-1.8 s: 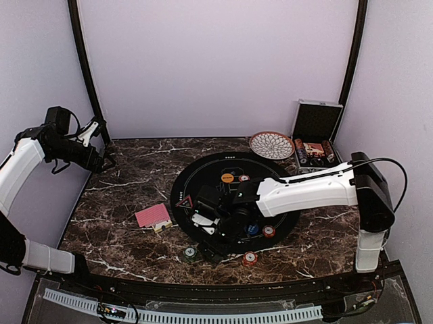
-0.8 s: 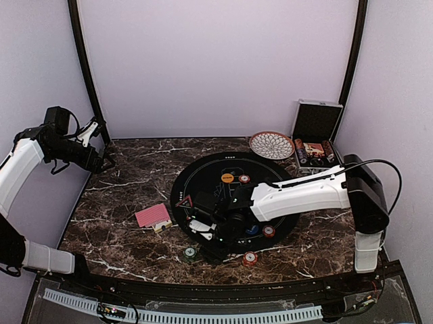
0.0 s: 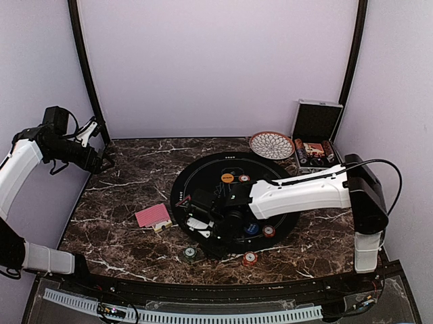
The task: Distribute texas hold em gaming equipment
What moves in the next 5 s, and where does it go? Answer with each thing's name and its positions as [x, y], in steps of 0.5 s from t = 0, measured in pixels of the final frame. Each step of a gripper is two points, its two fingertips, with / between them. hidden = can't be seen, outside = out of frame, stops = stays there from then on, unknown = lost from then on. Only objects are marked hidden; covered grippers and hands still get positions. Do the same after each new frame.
robot's right gripper: [208, 257]/[214, 247] [218, 210]/[226, 203] [225, 179]/[234, 175] [256, 174]/[264, 172] [256, 175]/[264, 173] [252, 175]/[265, 172] [227, 172]/[245, 164] [205, 256]/[219, 235] [208, 266]/[219, 247] [207, 263]/[216, 248] [208, 263]/[215, 250]

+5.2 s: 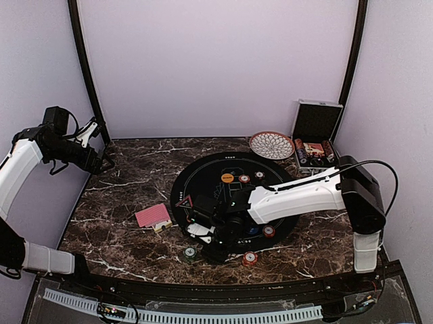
black poker chip: hidden hidden hidden [216, 247] [216, 247] [216, 247] [216, 247] hidden hidden hidden [245, 242]
robot's right gripper: [208, 262]/[215, 251] [209, 262]/[214, 253] [210, 255]/[215, 245] [196, 227]/[203, 219] [198, 232]/[204, 225] [195, 231]/[207, 219] [209, 241]/[221, 229] [208, 247]/[218, 235] [224, 245]/[231, 237] [237, 242]/[244, 234] [216, 252]/[229, 234]

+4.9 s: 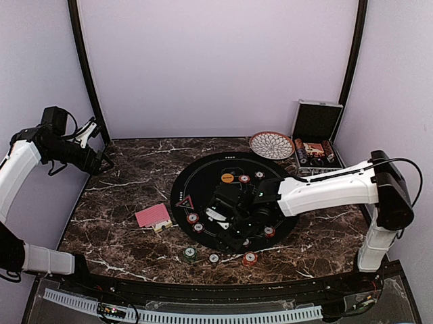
black poker chips: [214, 259] hidden hidden hidden hidden hidden hidden hidden hidden [246, 239] [246, 239]
robot's right gripper: [219, 247]/[232, 231] [213, 268]/[223, 250] [210, 267]/[217, 253] [211, 264]/[216, 255] [216, 252]/[222, 242] [245, 240]/[252, 232] [242, 240]/[250, 232] [242, 242]/[249, 235] [240, 244]/[250, 234] [205, 232]/[218, 219] [184, 257]/[195, 241]

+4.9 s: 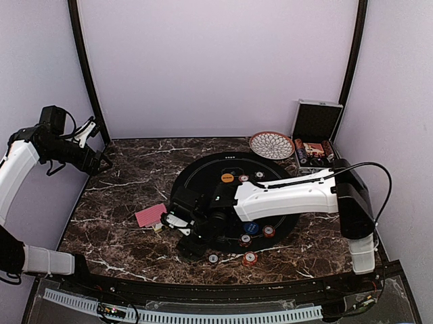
robot's right gripper: [184, 256]/[195, 239] [185, 260]/[195, 243] [186, 261]/[194, 246] [187, 258]/[193, 248] [185, 249]/[191, 239] [202, 207]/[210, 199] [239, 181]/[248, 177] [229, 187]/[237, 184] [221, 185]/[229, 182] [219, 178]/[227, 175] [222, 181]/[230, 178]

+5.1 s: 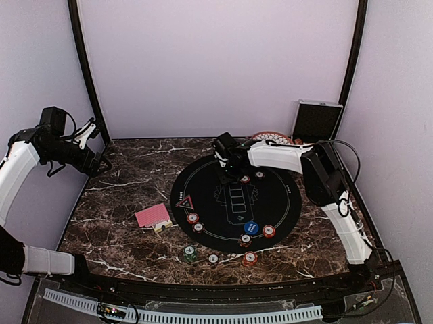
robot's right gripper: [222, 181]/[230, 178] [216, 174]/[228, 169] [192, 222]/[207, 206] [184, 263]/[193, 244] [182, 264]/[191, 246] [184, 262]/[191, 246] [186, 259]/[192, 244] [186, 260]/[192, 247] [186, 259]/[190, 250] [187, 255]/[191, 246] [195, 221]/[201, 213]

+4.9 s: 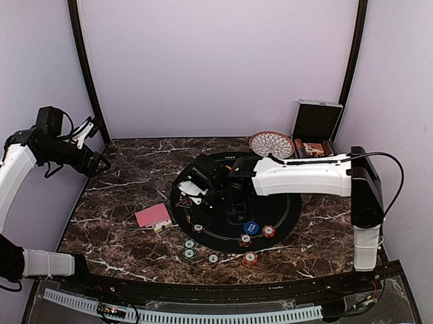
robot's right gripper: [193, 221]/[199, 213] [205, 220]/[212, 214] [205, 219]/[212, 213] [200, 217]/[211, 207] [182, 246]/[193, 228] [189, 266]/[197, 249] [185, 262]/[192, 248] [185, 259]/[190, 249] [186, 257]/[191, 247] [199, 225]/[206, 216] [265, 210]/[274, 205]

